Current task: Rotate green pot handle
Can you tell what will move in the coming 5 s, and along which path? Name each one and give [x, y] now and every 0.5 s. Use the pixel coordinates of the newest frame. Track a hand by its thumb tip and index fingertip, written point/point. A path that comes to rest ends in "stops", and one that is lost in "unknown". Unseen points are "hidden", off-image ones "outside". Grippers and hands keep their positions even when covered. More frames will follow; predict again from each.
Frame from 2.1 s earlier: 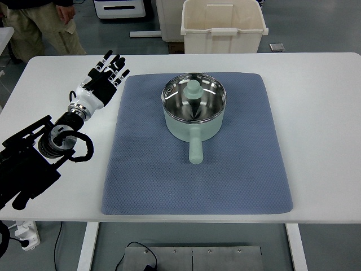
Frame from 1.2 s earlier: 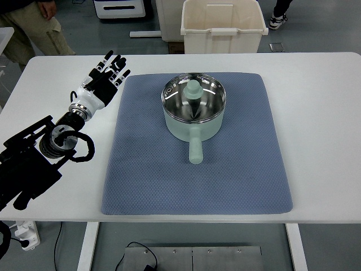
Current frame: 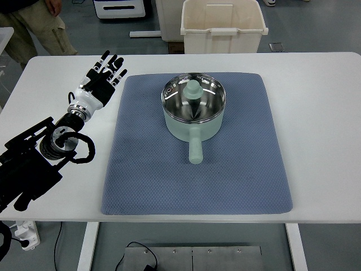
black and white robot hand: [121, 59]/[108, 51] [107, 27]/[92, 16] outside [232, 55]/[259, 2] [232, 111]/[290, 43] [225, 143]/[295, 104] [212, 163]/[281, 143] [182, 179]/[246, 170] [167, 184]/[226, 178] [165, 180]/[223, 174] [153, 178]/[209, 173]

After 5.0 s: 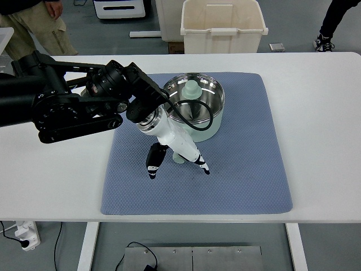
green pot with lid: [192, 111] [188, 111] [185, 109] [183, 108] [181, 106] [179, 105] stops
black and white robot hand: [153, 178]/[209, 173] [135, 171]/[189, 165] [121, 165]/[175, 158] [112, 161]/[166, 153] [109, 153]/[161, 143] [105, 147]/[156, 135] [100, 143]/[149, 131] [108, 153]/[158, 141] [160, 179]/[217, 158] [225, 106]/[261, 65] [181, 2]/[168, 0]

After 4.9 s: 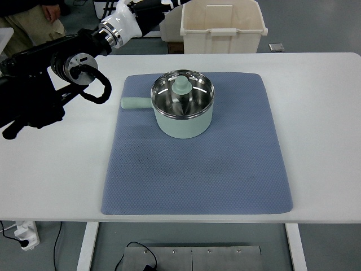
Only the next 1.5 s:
black and white robot hand: [195, 0]/[183, 0] [142, 12]/[123, 5] [136, 36]/[114, 27] [127, 43]/[103, 37]

